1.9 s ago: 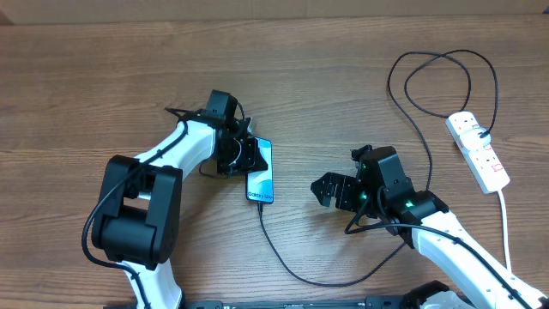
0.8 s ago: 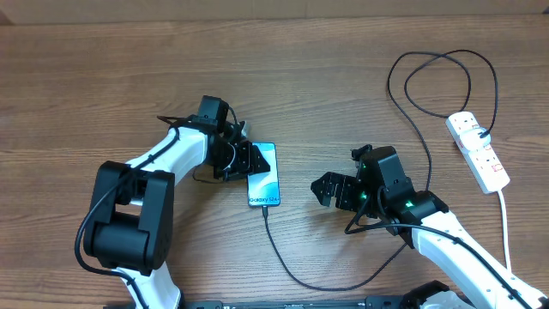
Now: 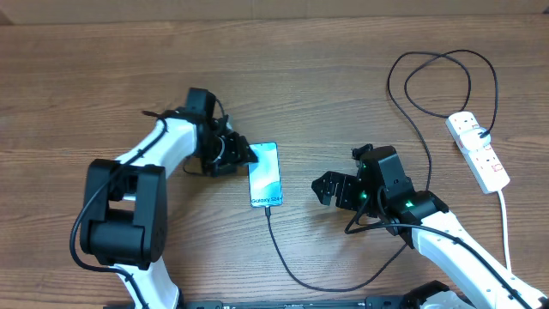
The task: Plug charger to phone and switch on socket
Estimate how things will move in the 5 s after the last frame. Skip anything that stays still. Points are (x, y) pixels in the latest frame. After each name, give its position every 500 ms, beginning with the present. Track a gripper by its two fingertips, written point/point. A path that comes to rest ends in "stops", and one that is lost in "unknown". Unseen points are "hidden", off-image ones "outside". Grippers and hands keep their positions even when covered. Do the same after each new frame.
robot's left gripper: (234, 168)/(252, 160) (196, 129)/(218, 123) (142, 164)/(171, 159) (85, 239)/(146, 226) (76, 253)/(138, 235) (74, 261)/(135, 242) (55, 307)/(118, 290) outside outside outside outside
robot's right gripper: (315, 185)/(349, 191) (315, 180)/(347, 188) (314, 182)/(347, 190) (319, 184)/(343, 190) (331, 191)/(331, 191) (397, 177)/(397, 177) (471, 171)/(471, 171) (489, 163)/(489, 163) (500, 149)/(500, 149) (505, 147)/(505, 147) (495, 150)/(495, 150)

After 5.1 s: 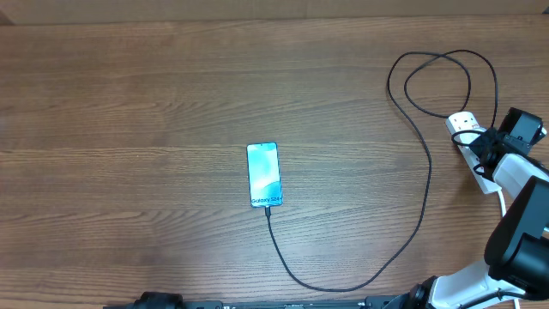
robot's left gripper: outside outside outside outside outside outside (44, 238)/(100, 221) (109, 182)/(152, 167) (127, 189)/(165, 173) stops
robot's right gripper: (495, 149)/(495, 149) (493, 146)/(493, 146) (489, 147)/(489, 147) (487, 149)/(487, 149) (478, 155)/(478, 155) (498, 141)/(498, 141) (519, 119)/(519, 119) (523, 126)/(523, 126) (520, 126)/(520, 126) (523, 131)/(523, 131) (524, 148)/outside

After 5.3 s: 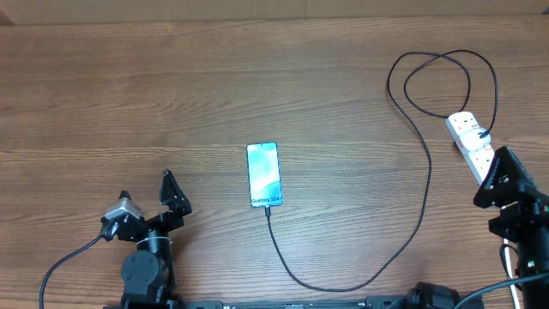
robot's left gripper: (128, 191)/(166, 174) (128, 191)/(166, 174) (128, 191)/(166, 174) (128, 191)/(166, 174) (128, 191)/(166, 174) (128, 191)/(166, 174) (128, 191)/(166, 174) (128, 191)/(166, 174) (129, 188)/(174, 176) (139, 183)/(186, 179) (135, 184)/(182, 179)
robot's right gripper: (502, 153)/outside (492, 163)/(547, 191) (453, 137)/(506, 149) (423, 162)/(466, 162) (422, 162)/(461, 168) (413, 168)/(454, 175) stops

